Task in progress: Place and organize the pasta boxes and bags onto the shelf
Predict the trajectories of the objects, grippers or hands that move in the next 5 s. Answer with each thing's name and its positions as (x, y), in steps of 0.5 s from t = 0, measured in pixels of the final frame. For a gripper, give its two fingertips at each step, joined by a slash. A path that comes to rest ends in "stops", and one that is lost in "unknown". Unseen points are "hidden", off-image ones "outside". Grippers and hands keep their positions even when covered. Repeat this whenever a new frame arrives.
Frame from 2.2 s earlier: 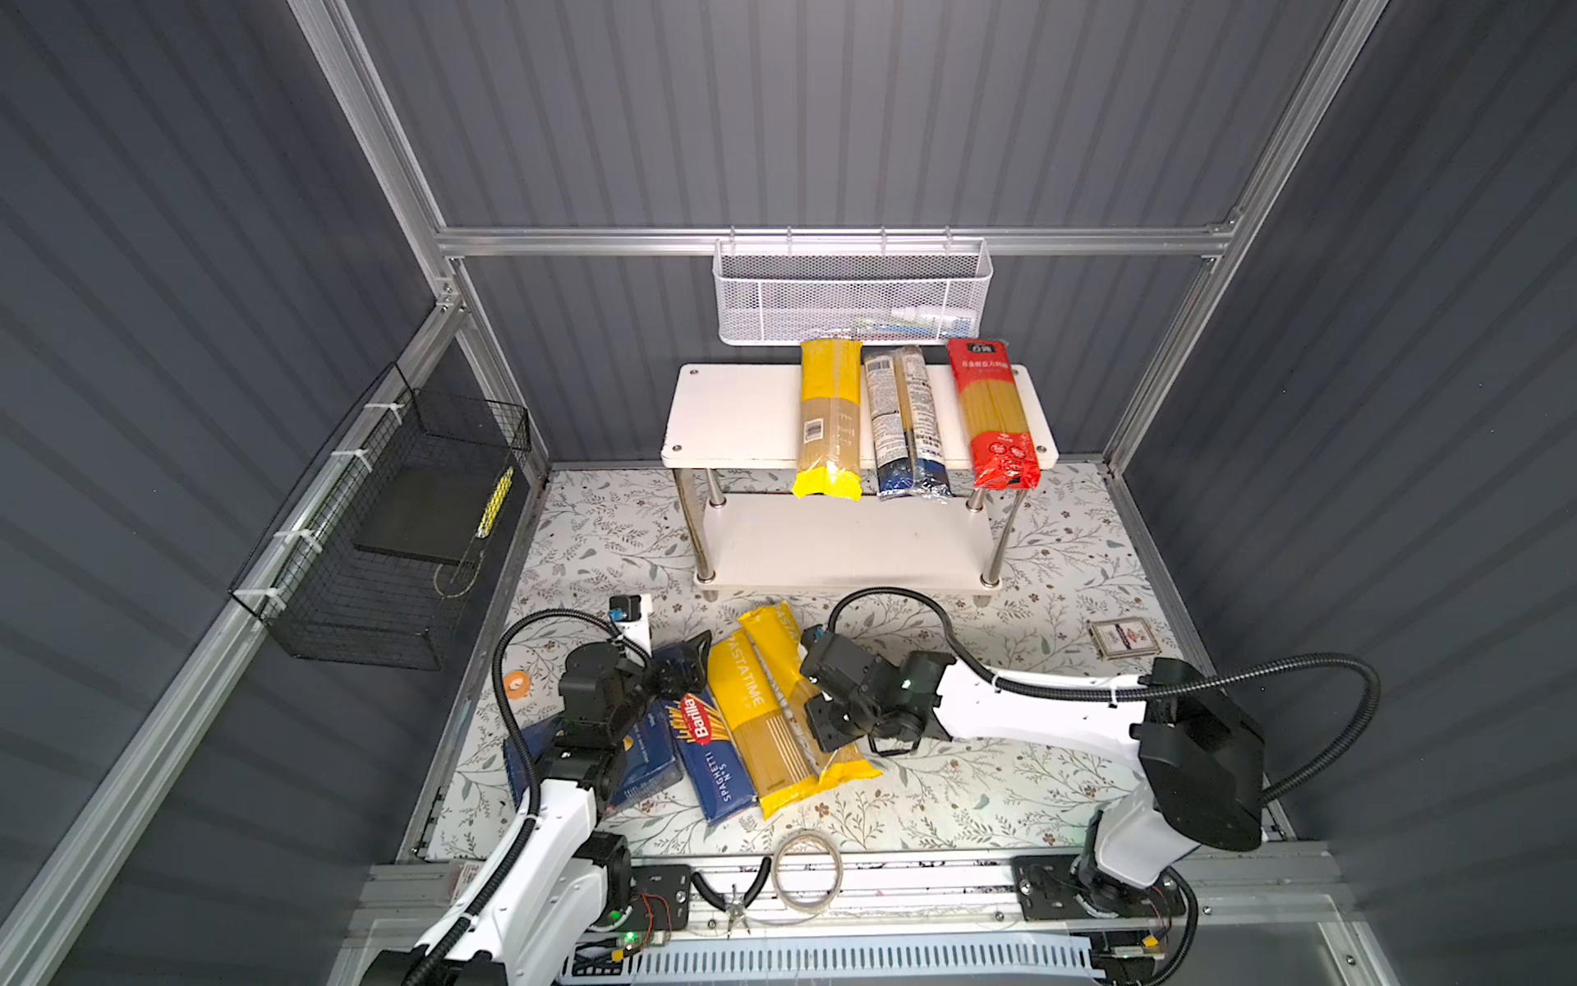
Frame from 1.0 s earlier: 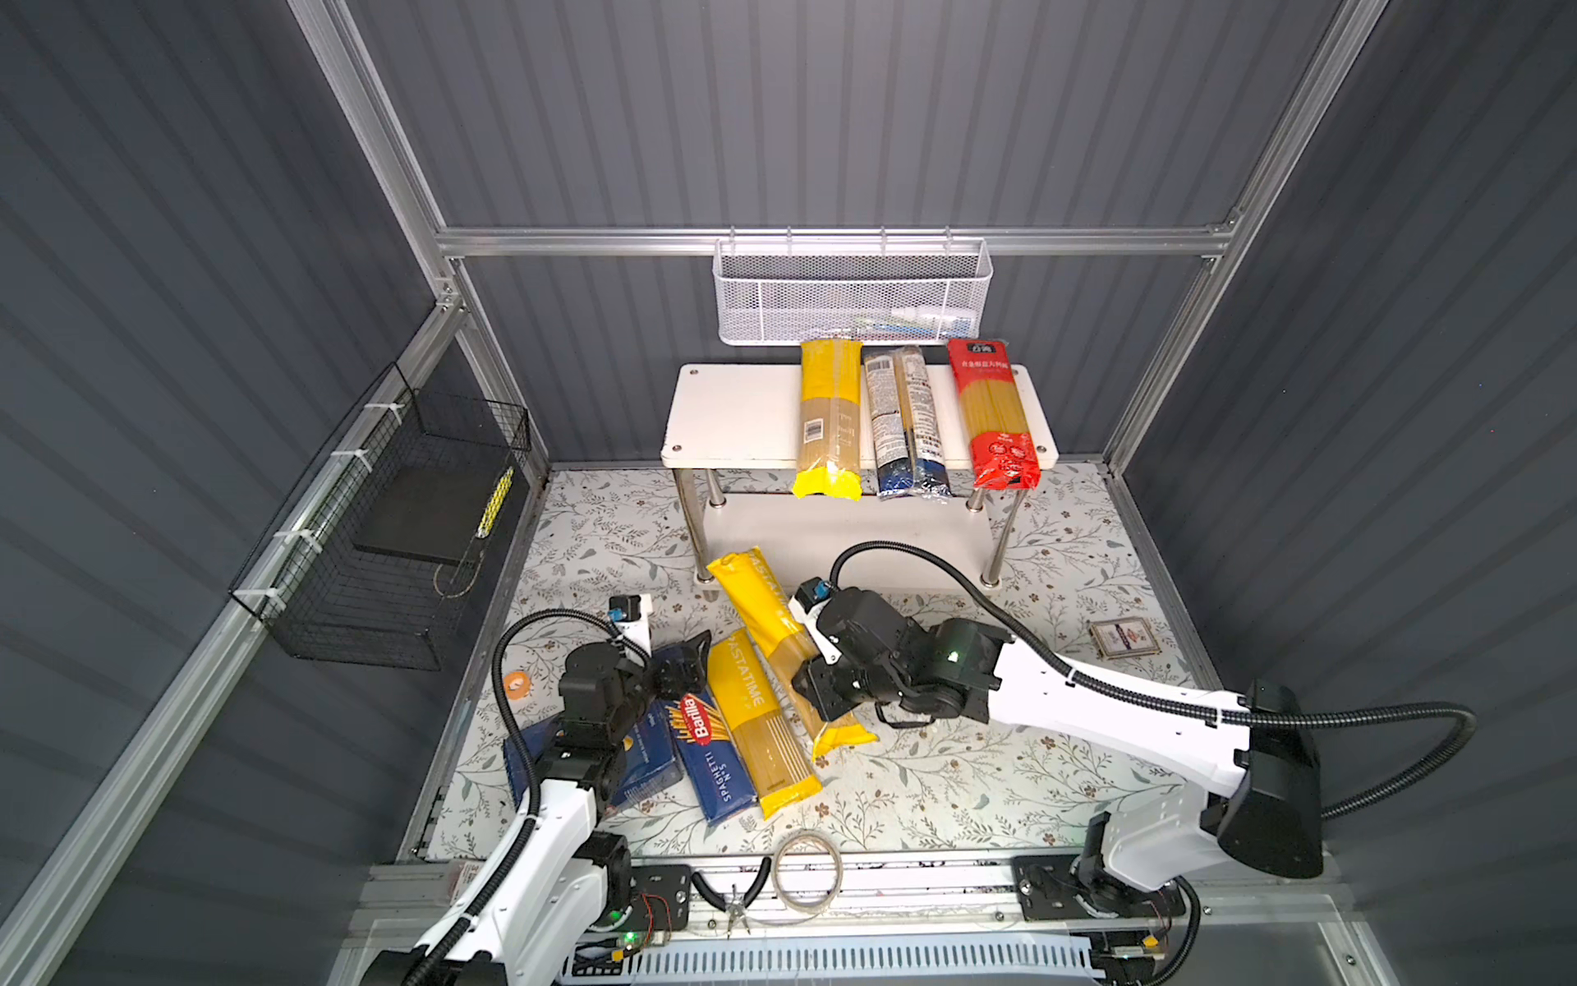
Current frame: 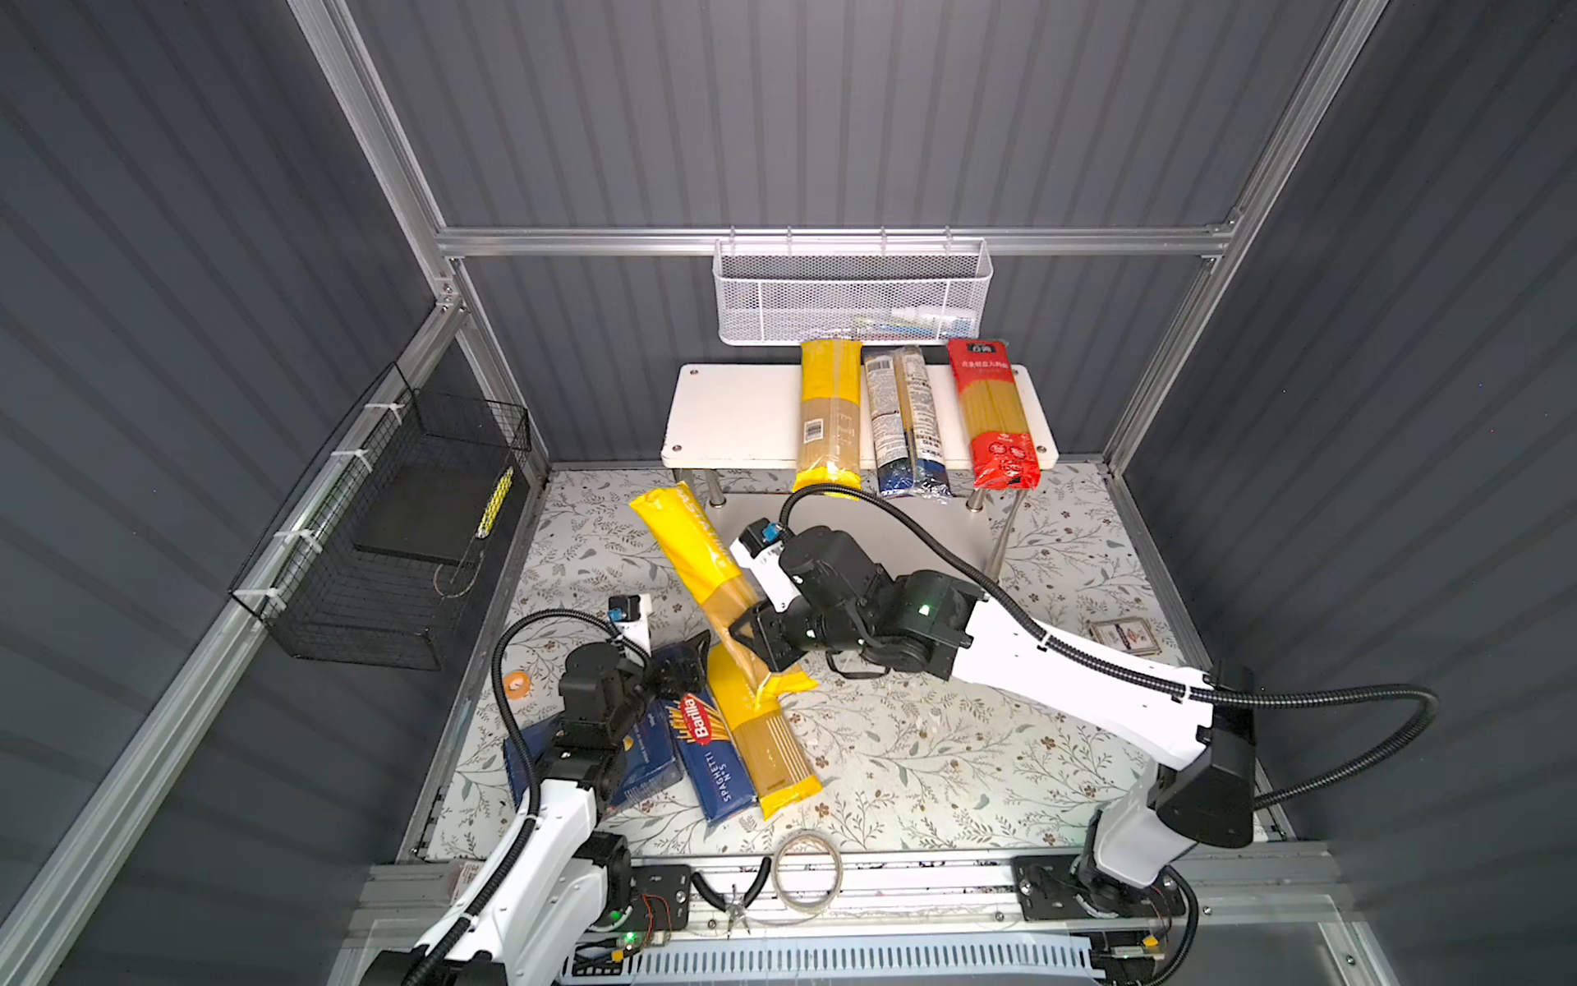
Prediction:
yellow spaghetti bag: (722, 594) (695, 515) (702, 450) (720, 401) (732, 386) (734, 367) (755, 384) (752, 419) stops
right gripper: (732, 636)/(771, 619) (704, 564)/(745, 548) (703, 500)/(745, 488) (713, 452)/(752, 448) (719, 435)/(759, 433) (719, 417)/(761, 415) (740, 384)/(780, 385) (737, 360)/(780, 364) (722, 374)/(760, 394) (716, 409)/(735, 460) (724, 446)/(744, 493)

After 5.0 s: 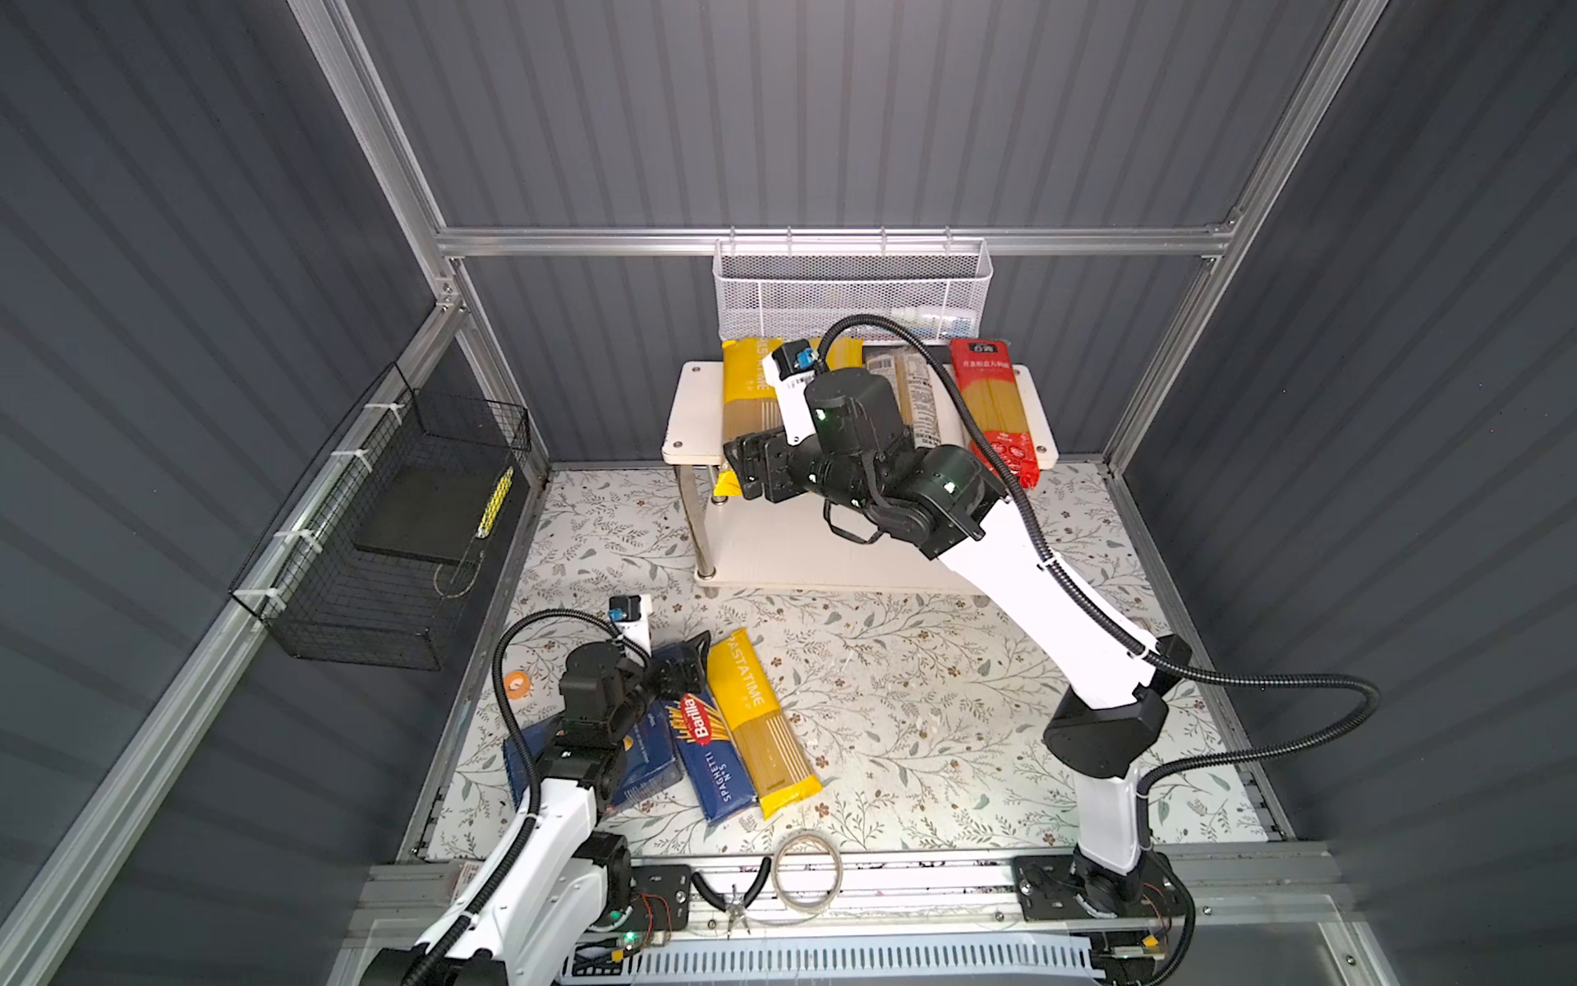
right gripper: (724, 446)/(744, 493) (719, 458)/(739, 503) (712, 473)/(731, 520) (716, 507)/(742, 556) (773, 630)/(812, 686) (777, 742)/(813, 796) (764, 744)/(796, 794) (756, 747)/(783, 791) (751, 743)/(779, 786) (739, 752)/(779, 782) (736, 750)/(786, 764)

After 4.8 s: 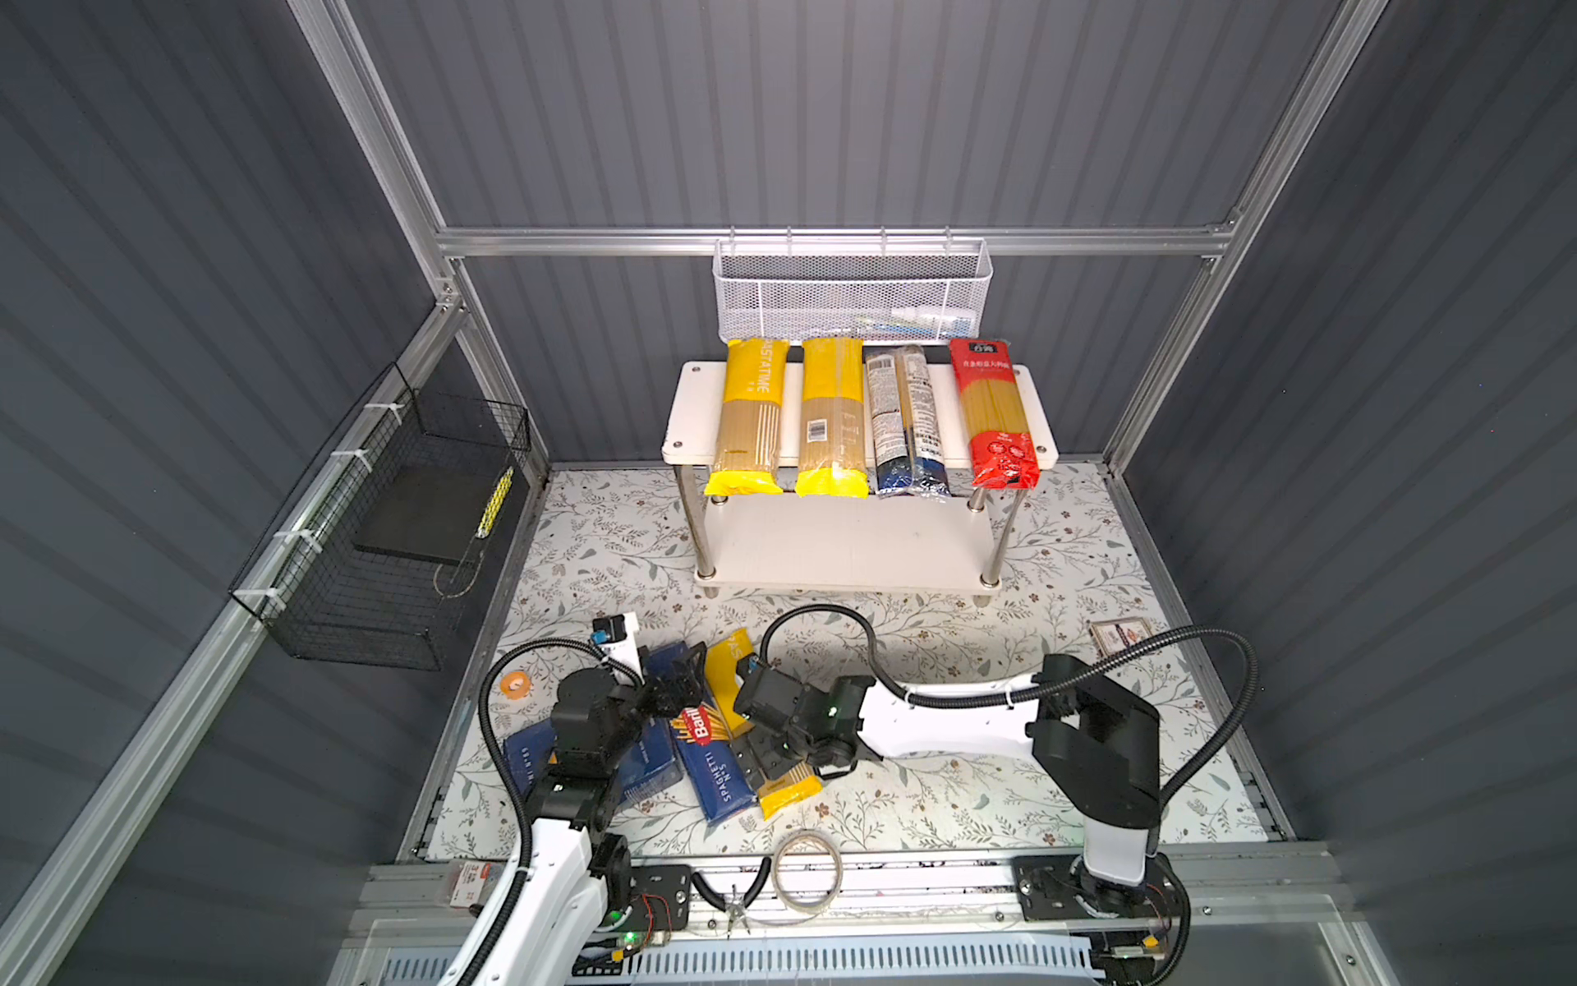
yellow spaghetti bag: (761, 722) (761, 722) (761, 722) (772, 708) (775, 705) (776, 705) (778, 705) (778, 705) (777, 705) (784, 703) (798, 700)
right gripper: (737, 752)/(786, 769) (735, 747)/(786, 756) (732, 744)/(786, 749) (756, 738)/(800, 743) (764, 740)/(806, 746) (764, 742)/(808, 749) (760, 745)/(805, 751) (759, 746)/(804, 749) (766, 745)/(807, 740) (781, 743)/(817, 732) (801, 739)/(833, 725)

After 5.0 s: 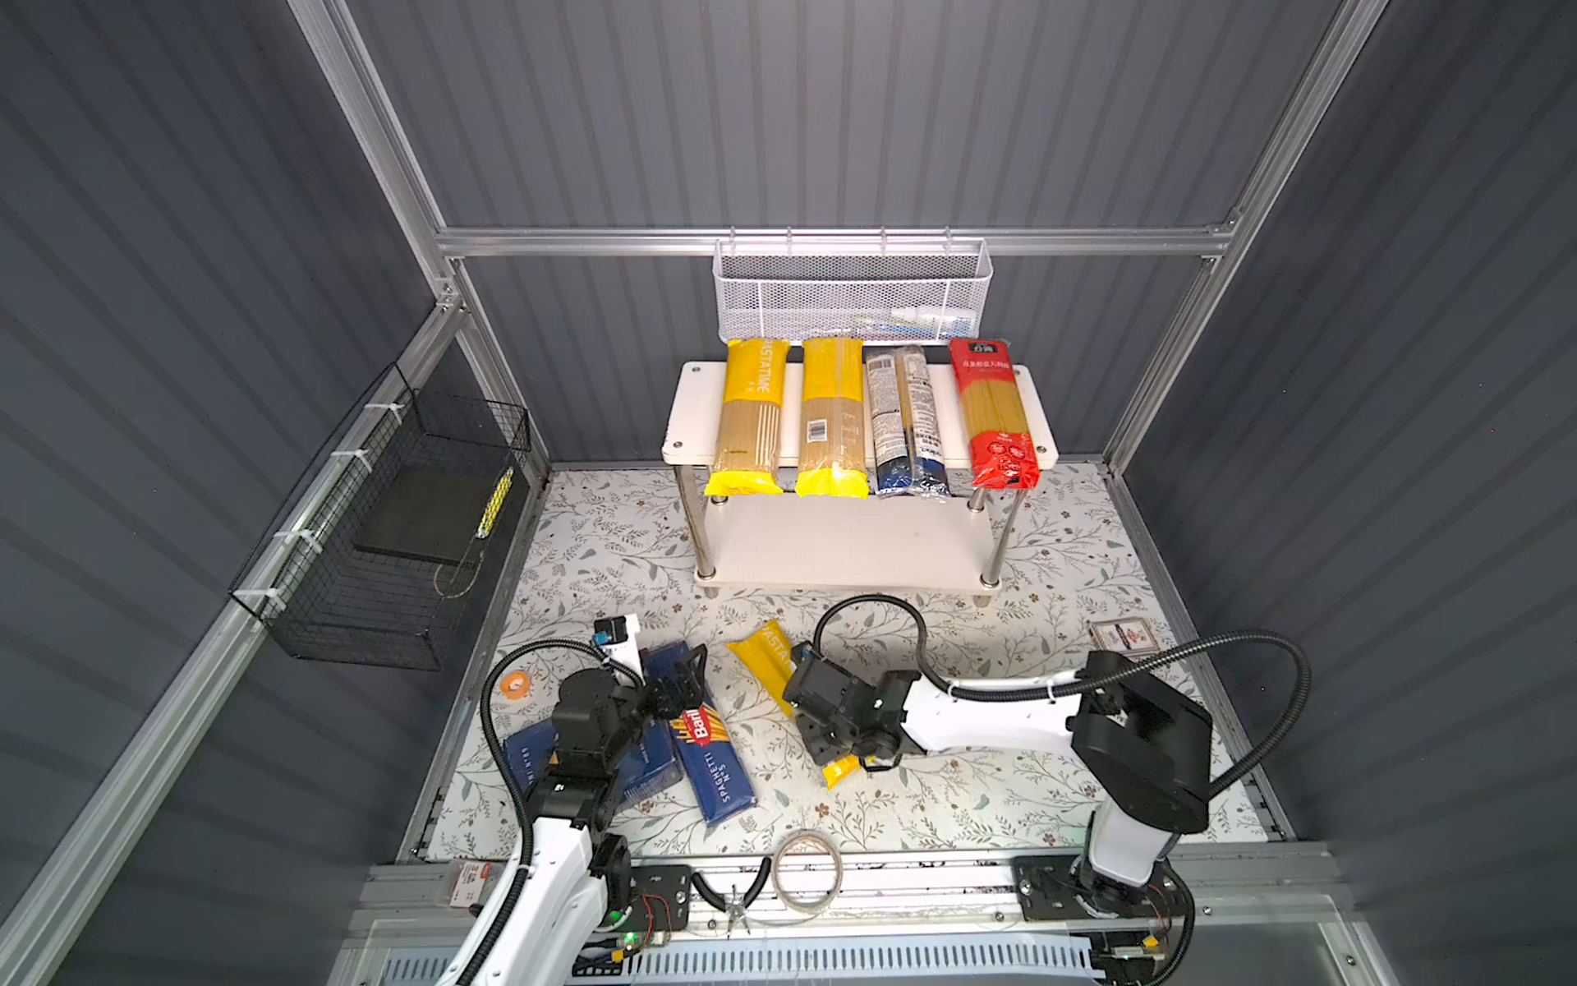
yellow spaghetti bag: (798, 700) (825, 705) (853, 710) (880, 715) (880, 715) (880, 715) (880, 715) (877, 713) (873, 712) (888, 712) (922, 671)
right gripper: (801, 739)/(833, 725) (822, 735)/(857, 719) (843, 730)/(880, 713) (865, 725)/(904, 707) (860, 730)/(903, 712) (855, 735)/(901, 716) (850, 739)/(899, 720) (853, 735)/(896, 717) (857, 730)/(893, 715) (875, 730)/(910, 715) (909, 686)/(946, 677)

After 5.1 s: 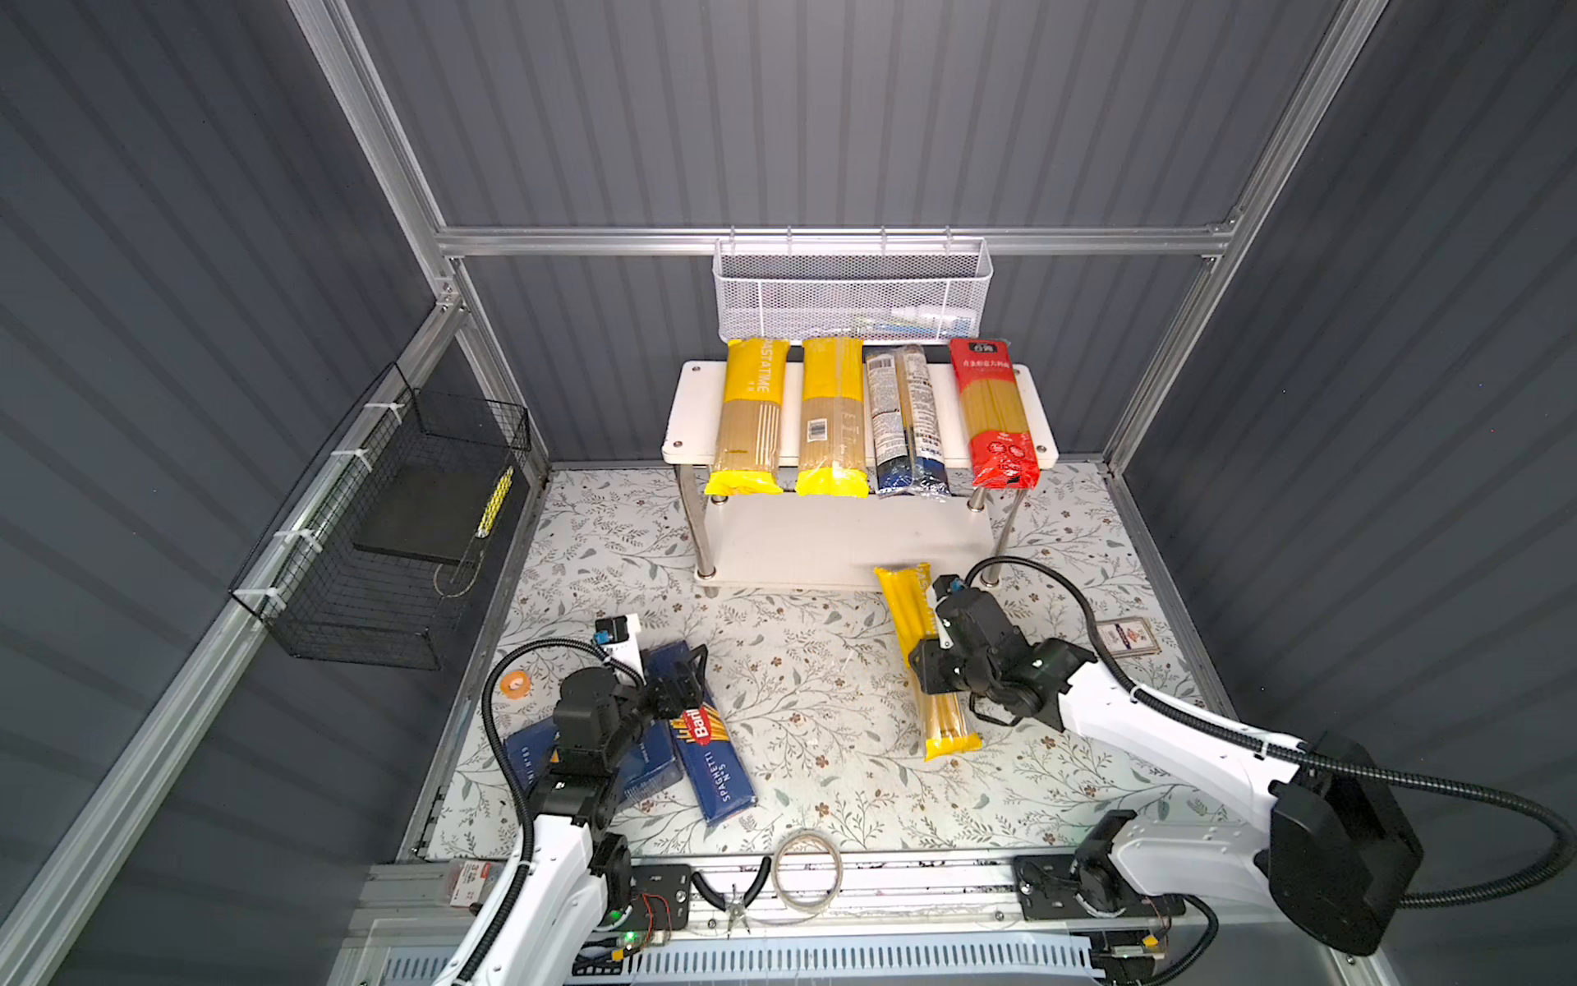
yellow spaghetti bag: (929, 661) (941, 607) (940, 587) (934, 574) (931, 569) stops
right gripper: (917, 675)/(954, 668) (926, 617)/(963, 612) (925, 599)/(959, 594) (919, 587)/(951, 584) (914, 576)/(951, 576) (912, 564)/(947, 573) (915, 569)/(925, 602) (877, 635)/(892, 675) (841, 661)/(857, 701) (843, 650)/(854, 689) (863, 630)/(871, 667)

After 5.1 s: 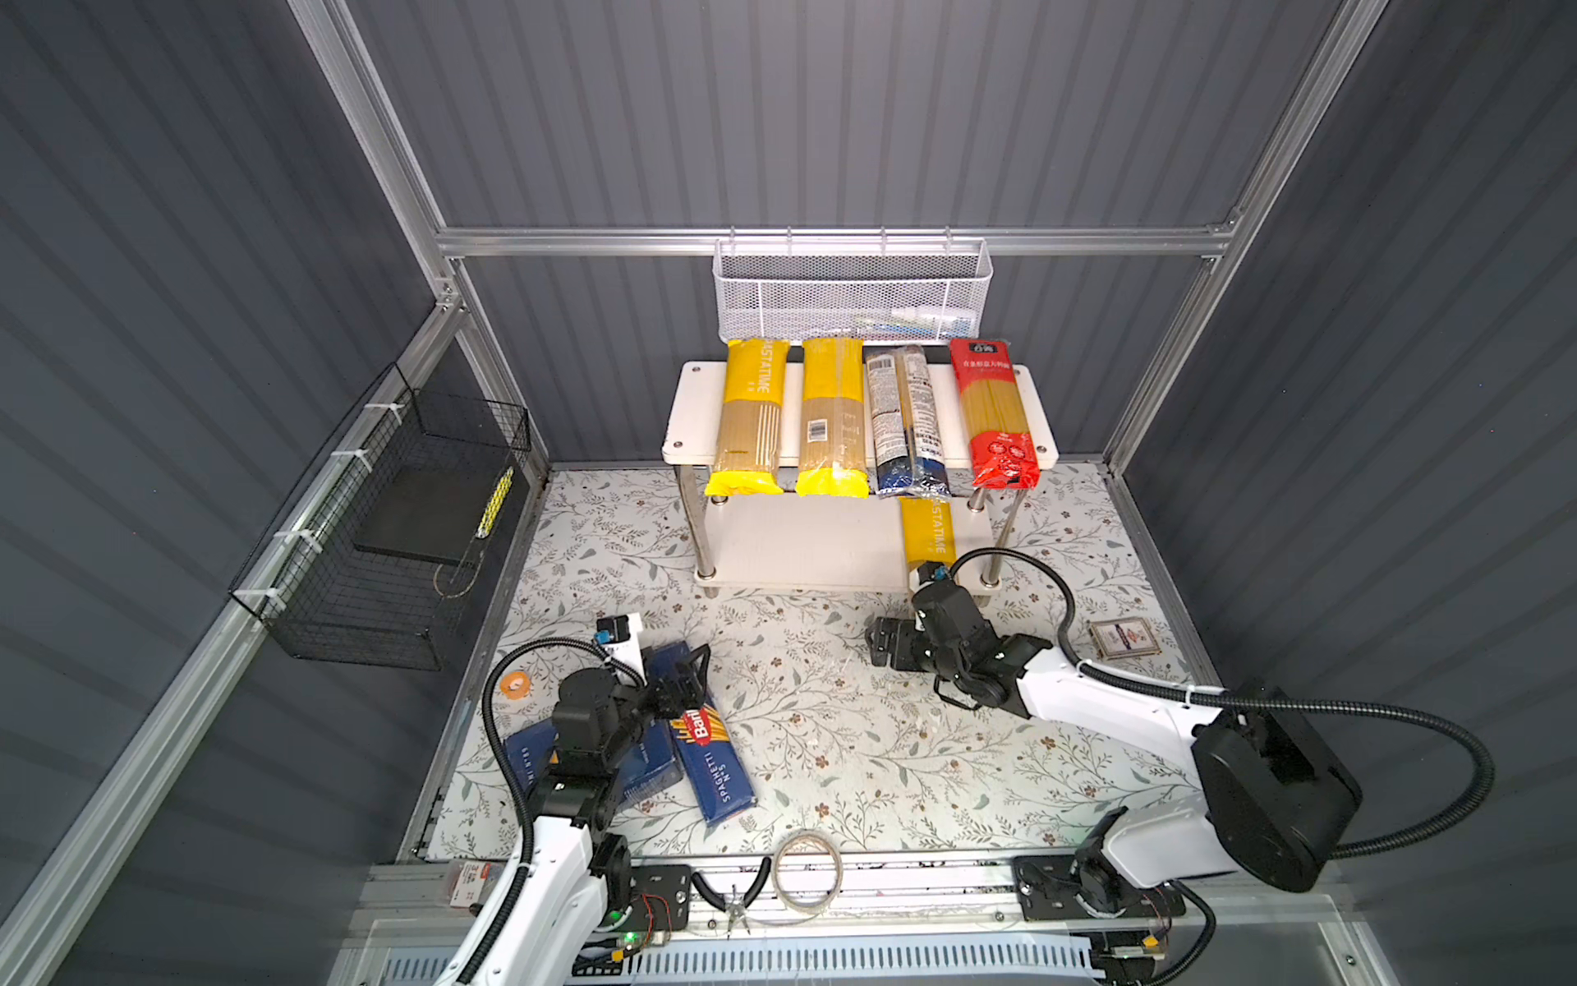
left gripper: (710, 646)/(707, 698) (710, 646)/(707, 698) (705, 646)/(707, 698) (689, 613)/(694, 659) (687, 625)/(689, 669) (684, 621)/(687, 670) stops
right gripper: (867, 626)/(875, 663) (860, 641)/(870, 680) (759, 720)/(781, 764) (708, 786)/(734, 834) (686, 808)/(716, 856) (673, 805)/(705, 856) (671, 800)/(704, 847) (668, 794)/(701, 842) (668, 789)/(701, 833) (676, 789)/(719, 808) (732, 772)/(766, 742)

